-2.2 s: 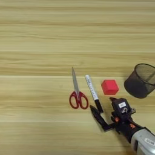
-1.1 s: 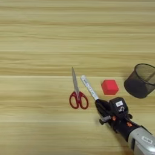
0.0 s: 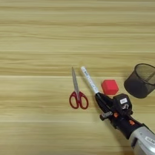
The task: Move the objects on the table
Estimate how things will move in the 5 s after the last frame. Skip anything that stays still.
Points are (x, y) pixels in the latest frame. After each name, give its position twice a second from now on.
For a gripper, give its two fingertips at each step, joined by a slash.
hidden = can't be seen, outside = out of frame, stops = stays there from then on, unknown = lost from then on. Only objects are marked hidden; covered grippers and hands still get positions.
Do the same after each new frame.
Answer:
white marker with black cap: (93, 87) (106, 83) (119, 78) (123, 83) (123, 89) (122, 90) (121, 90) (119, 90) (117, 90) stops
black robot gripper: (95, 95)/(99, 93) (107, 91)/(111, 89) (119, 87)/(123, 85) (123, 92)/(128, 90) (123, 97)/(127, 95) (122, 98)/(127, 96) (119, 98)/(129, 95) (115, 98)/(132, 94) (112, 98)/(135, 94) (112, 98)/(135, 94) (118, 96)/(142, 92)

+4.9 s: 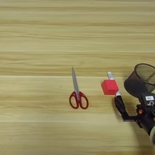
black robot gripper: (115, 97)/(139, 93) (130, 94)/(154, 91) (144, 98)/(154, 96) (150, 98)/(154, 95) (151, 99)/(154, 97) (152, 98)/(154, 95) (152, 96)/(154, 94) (154, 96)/(154, 94) outside outside outside

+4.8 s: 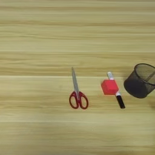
black marker: hidden hidden hidden hidden hidden hidden (114, 72) (105, 82) (98, 90) (96, 94) (95, 96)
black robot gripper: outside outside outside outside outside outside (108, 71)/(116, 70) (99, 81)/(107, 79) (93, 89)/(100, 87) (92, 93)/(98, 91) (91, 94)/(97, 92)

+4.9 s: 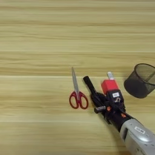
black marker: (95, 95) (95, 97) (92, 98) stops
black robot gripper: (91, 94)/(97, 92) (90, 95)/(97, 92) (86, 95)/(100, 91) (82, 94)/(101, 88) (87, 90)/(107, 85) (92, 85)/(114, 82) (96, 81)/(120, 79) (96, 83)/(119, 81) (97, 84)/(119, 83) (100, 85)/(118, 84) (102, 85)/(118, 84)

